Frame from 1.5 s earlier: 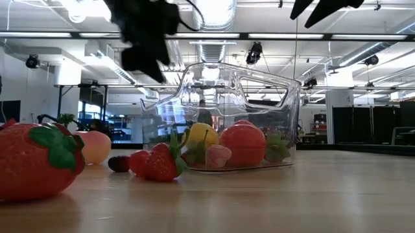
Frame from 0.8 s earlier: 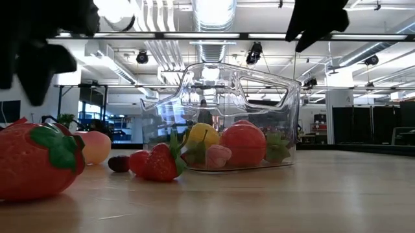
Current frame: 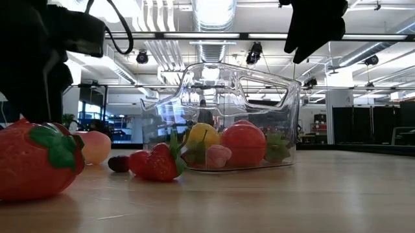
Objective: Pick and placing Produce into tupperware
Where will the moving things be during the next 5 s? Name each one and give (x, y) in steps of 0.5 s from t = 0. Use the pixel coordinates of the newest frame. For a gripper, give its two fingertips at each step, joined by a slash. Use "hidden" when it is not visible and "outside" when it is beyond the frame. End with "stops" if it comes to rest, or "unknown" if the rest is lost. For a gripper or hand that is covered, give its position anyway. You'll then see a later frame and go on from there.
small orange fruit: hidden hidden hidden hidden hidden (188, 61) (211, 116) (216, 135) stops
robot's left gripper: (55, 132)/(43, 129) (54, 156)/(46, 160) (53, 166)/(45, 174) (55, 151)/(48, 154) (151, 43)/(156, 24) (188, 70)/(198, 54) (187, 82)/(203, 50) (41, 76)/(3, 8) (37, 138)/outside (21, 158)/outside (11, 165)/outside
robot's right gripper: (287, 53)/(295, 63) (287, 54)/(295, 63) (287, 53)/(295, 62) (286, 54)/(293, 62) (287, 54)/(294, 62) (280, 29)/(292, 39) (281, 26)/(293, 36) (285, 29)/(295, 39) (285, 30)/(295, 39) (286, 31)/(295, 40) (290, 43)/(301, 51)

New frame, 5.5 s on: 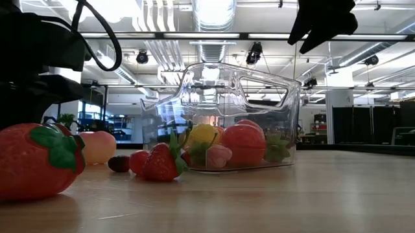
dark red berry: hidden hidden (147, 27) (171, 103) (182, 138) stops
robot's left gripper: (14, 165)/outside (27, 111)/(18, 110) (161, 24)/(161, 19) (176, 57)/(180, 43) (108, 74)/(116, 62) (80, 105)/(88, 102) (75, 120)/(86, 120) (76, 122)/(89, 122) (86, 133)/(104, 134) (80, 147)/(96, 151) (88, 145)/(105, 150)

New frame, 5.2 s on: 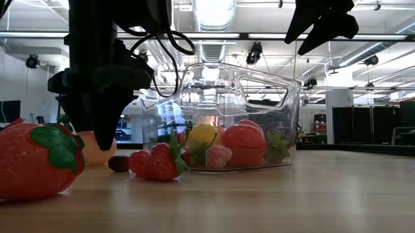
toy peach: (95, 148) (95, 148) (95, 148) (98, 147) (103, 134) (147, 95) (208, 67) hidden hidden hidden hidden
robot's left gripper: (88, 145)/(105, 150) (82, 154)/(99, 161) (81, 157)/(98, 165) (84, 157)/(100, 164) (94, 148)/(108, 151) (160, 72)/(176, 62) (204, 70)/(221, 56) (184, 72)/(202, 50) (123, 83)/(110, 71) (112, 87)/(81, 75) (115, 113)/(98, 103)
robot's right gripper: (287, 44)/(298, 54) (287, 44)/(298, 54) (289, 48)/(300, 57) (289, 48)/(300, 57) (289, 48)/(300, 57) (289, 48)/(300, 58) (284, 38)/(296, 50) (284, 39)/(297, 50) (287, 40)/(298, 51) (288, 37)/(302, 52) (280, 8)/(294, 25)

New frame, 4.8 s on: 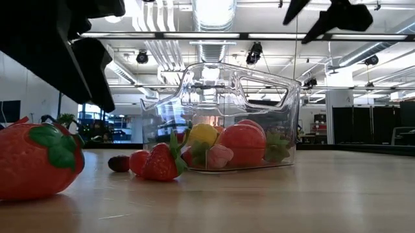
dark purple grape: (120, 164) (120, 164) (120, 164) (120, 164) (122, 163) (125, 161) (116, 145) (134, 75) (182, 61) hidden hidden
robot's left gripper: (108, 108)/(84, 98) (122, 146)/(109, 147) (120, 153)/(111, 157) (124, 155)/(120, 159) (126, 157)/(124, 159) (119, 167)/(117, 169) (122, 164)/(121, 166) (134, 60)/(135, 57) (194, 65)/(196, 59) (188, 73)/(198, 49) (19, 33)/outside
robot's right gripper: (286, 30)/(303, 47) (312, 23)/(321, 30) (314, 35)/(323, 38) (310, 42)/(319, 42) (309, 43)/(319, 43) (309, 43)/(319, 43) (308, 43)/(319, 43) (308, 43)/(318, 43) (308, 43)/(318, 43) (309, 44)/(318, 44) (312, 51)/(321, 50)

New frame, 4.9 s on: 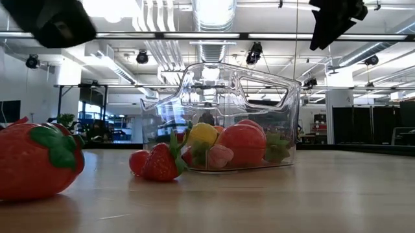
large toy strawberry: (36, 161) (36, 161) (36, 161) (36, 161) (36, 161) (36, 161) (38, 162) (40, 162) (32, 108) (102, 53) (171, 33)
robot's left gripper: (38, 28)/outside (28, 68)/outside (86, 64)/(46, 14) (72, 102)/(30, 71) (65, 102)/outside (68, 145)/outside (85, 166)/outside (76, 174)/outside (59, 145)/(3, 149) (126, 46)/(123, 35) (188, 30)/(195, 22)
robot's right gripper: (311, 48)/(320, 47) (316, 58)/(324, 56) stops

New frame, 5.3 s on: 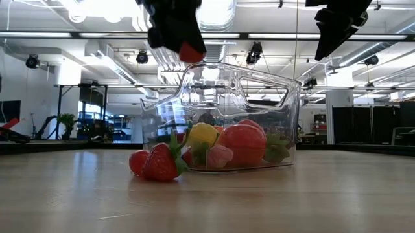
small orange fruit: (216, 135) (216, 135) (216, 135) (217, 135) (226, 135) (237, 136) stops
dark red berry: (182, 138) (182, 138) (182, 138) (183, 138) (189, 137) (206, 137) stops
large toy strawberry: (191, 50) (203, 78) (215, 105) (225, 126) (231, 127) (241, 128) stops
clear plastic container: (221, 120) (221, 120) (221, 120) (223, 121) (231, 121) (240, 122) stops
red cherry tomato: (141, 163) (141, 163) (141, 163) (141, 163) (141, 163) (141, 163) (140, 163) (126, 163) (113, 164) (123, 164) (124, 164)
dark red cherry: hidden hidden hidden hidden hidden hidden hidden hidden (159, 136) (169, 67) (204, 59)
yellow lemon: (202, 139) (202, 139) (202, 139) (203, 139) (214, 140) (230, 141) stops
large round red fruit: (243, 145) (243, 145) (243, 145) (244, 145) (254, 145) (268, 145) stops
robot's left gripper: (196, 60)/(202, 52) (188, 82)/(201, 70) (123, 94)/(119, 82) (144, 110)/(155, 110) (173, 120)/(193, 117) (157, 137)/(166, 136) (157, 152)/(164, 155) (157, 162)/(162, 163) (157, 163)/(158, 164) (159, 74)/(160, 74) (216, 59)/(220, 55)
robot's right gripper: (317, 60)/(323, 56) (317, 60)/(324, 56) (319, 61)/(325, 57) (328, 72)/(333, 66) stops

